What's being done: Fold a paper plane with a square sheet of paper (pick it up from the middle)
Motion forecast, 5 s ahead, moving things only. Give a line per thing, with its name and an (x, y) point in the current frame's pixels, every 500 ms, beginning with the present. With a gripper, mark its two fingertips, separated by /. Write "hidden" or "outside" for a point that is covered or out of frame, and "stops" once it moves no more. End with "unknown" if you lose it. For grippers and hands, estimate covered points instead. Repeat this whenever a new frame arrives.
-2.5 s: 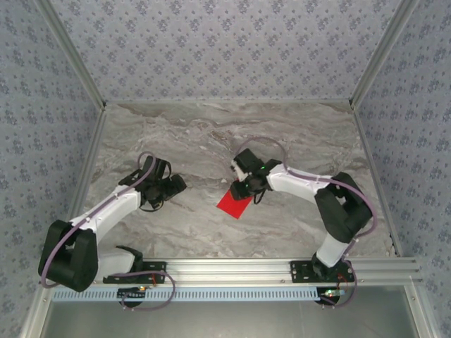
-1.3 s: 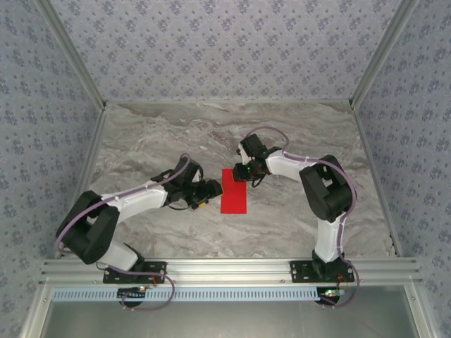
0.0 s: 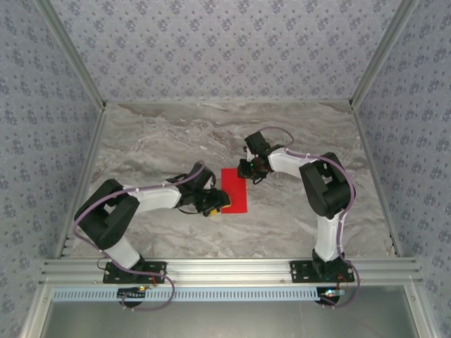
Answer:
robot's left gripper: (219, 211)/(229, 205) (222, 209)/(230, 204) (229, 202)/(237, 197) (230, 203)/(237, 198) (229, 206)/(234, 203) (236, 198)/(241, 194) (236, 200)/(239, 198) stops
robot's right gripper: (240, 176)/(244, 176) (240, 176)/(244, 176) (245, 180)/(248, 180) (240, 195)/(241, 195) (237, 199)/(238, 199) (239, 198)/(239, 198) (250, 191)/(254, 193) (240, 196)/(244, 198) (238, 195)/(241, 197) (240, 195)/(243, 197) (241, 198)/(245, 200)

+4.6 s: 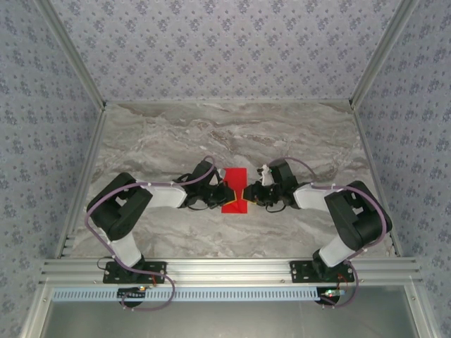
robot's right gripper: (241, 197)/(244, 198) (240, 199)/(244, 201) (238, 205)/(241, 206) (239, 205)/(240, 205) (239, 203)/(240, 203) (238, 196)/(242, 198) (235, 190)/(239, 191) (236, 191)/(237, 192) (243, 189)/(244, 189) stops

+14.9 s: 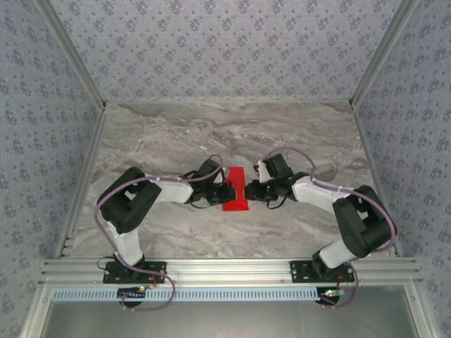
robot's left gripper: (235, 198)/(236, 198) (236, 198)/(236, 198) (237, 197)/(237, 197) (237, 197)/(237, 197) (237, 197)/(237, 197) (237, 197)/(237, 197) (237, 197)/(237, 197) (242, 191)/(242, 191) (239, 199)/(239, 199) stops
robot's right gripper: (244, 195)/(249, 196) (242, 202)/(243, 203) (244, 205)/(245, 206) (241, 208)/(242, 208) (242, 206)/(243, 206) (244, 207)/(244, 207) (245, 206)/(246, 206) (246, 206)/(246, 207) (246, 206)/(246, 206) (244, 206)/(245, 206) (255, 209)/(255, 210)

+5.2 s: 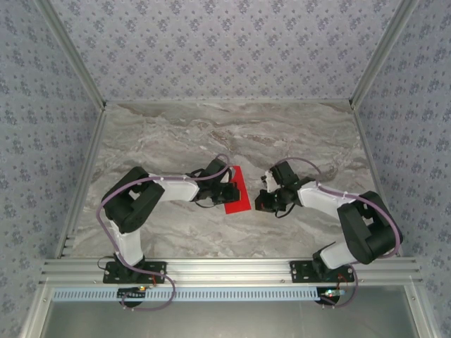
robot's left gripper: (238, 198)/(238, 198) (237, 198)/(238, 198) (214, 189)/(214, 189) (218, 184)/(218, 184) (221, 194)/(221, 194) (220, 195)/(220, 195) (220, 195)/(220, 195) (220, 195)/(220, 194) (220, 195)/(220, 195) (221, 195)/(221, 194) (221, 191)/(224, 189)
robot's right gripper: (255, 208)/(256, 208) (245, 205)/(245, 205) (244, 205)/(245, 205) (232, 208)/(233, 208) (229, 207)/(229, 207) (226, 204)/(227, 204) (234, 213)/(234, 213) (228, 208)/(228, 208) (240, 215)/(240, 215) (240, 195)/(244, 195) (235, 192)/(240, 194)

